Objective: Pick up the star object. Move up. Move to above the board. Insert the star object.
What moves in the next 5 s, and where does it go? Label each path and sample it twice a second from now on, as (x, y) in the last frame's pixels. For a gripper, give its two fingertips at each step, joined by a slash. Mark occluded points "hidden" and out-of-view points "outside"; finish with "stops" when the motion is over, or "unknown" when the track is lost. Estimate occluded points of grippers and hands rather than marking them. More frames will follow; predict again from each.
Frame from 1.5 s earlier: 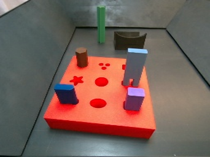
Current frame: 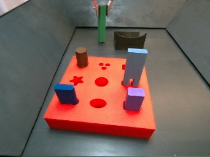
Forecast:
green star peg: (102, 24) (102, 23) (103, 22) (101, 10) (101, 3) (102, 4) (102, 5) (102, 7) (101, 9) (101, 11) (97, 19)
gripper: (107, 16)/(98, 17) (108, 16)/(99, 17) (108, 13)/(99, 14) outside outside outside outside outside outside outside (110, 3)/(91, 1)

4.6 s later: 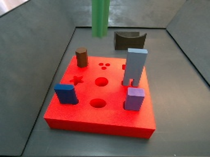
green star peg: (100, 11) (96, 21) (92, 31) (89, 38) (82, 43) (79, 45) (78, 49) (77, 51) (76, 52) (75, 53) (75, 56)
gripper: outside (108, 6)/(90, 3) (103, 18)/(86, 15) (97, 30)/(85, 24) (89, 36)/(78, 30) (88, 39)/(77, 32) (87, 43)/(76, 36) (86, 46)/(75, 39) (84, 47)/(74, 39) (83, 48)/(73, 40) (83, 50)/(73, 43)

